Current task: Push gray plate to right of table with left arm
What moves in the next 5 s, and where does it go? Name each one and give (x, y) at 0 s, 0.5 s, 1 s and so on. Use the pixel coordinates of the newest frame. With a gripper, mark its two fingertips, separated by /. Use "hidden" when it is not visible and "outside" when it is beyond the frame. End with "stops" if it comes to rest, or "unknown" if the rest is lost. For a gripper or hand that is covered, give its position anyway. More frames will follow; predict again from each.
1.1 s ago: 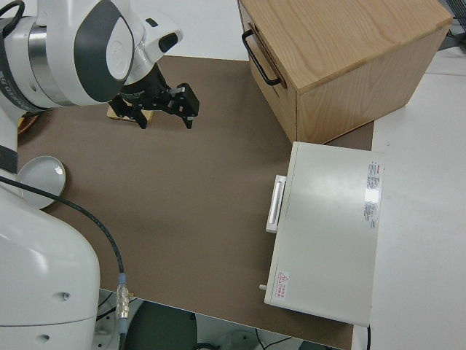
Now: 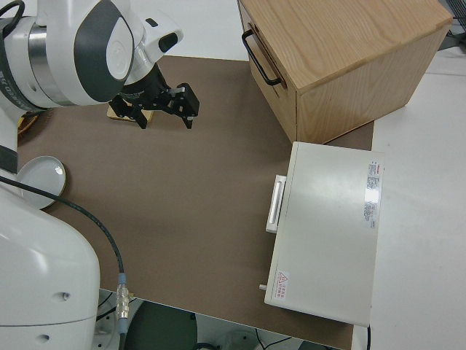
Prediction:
gray plate: (40, 183) (40, 183) (40, 183) (40, 183) (40, 183) (40, 183) (42, 183) (43, 183) (48, 183) (53, 182) (71, 183)
left gripper: outside outside outside outside outside (30, 177)/(19, 185) (28, 179)/(21, 184) (26, 181)/(22, 184) (29, 181)/(27, 184) (34, 182)/(32, 184) (52, 185)/(50, 187)

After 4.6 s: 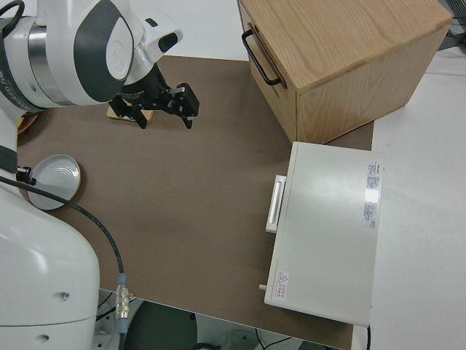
gray plate: (54, 182) (76, 184) (98, 185) (117, 188) (134, 191) (145, 196) (148, 200) stops
left gripper: (35, 182)/(33, 184) (56, 186)/(54, 188) (77, 189)/(75, 191) (95, 193)/(93, 194) (111, 197)/(109, 199) (122, 203)/(119, 204) (125, 207)/(123, 209) (126, 209)/(123, 211) outside outside outside

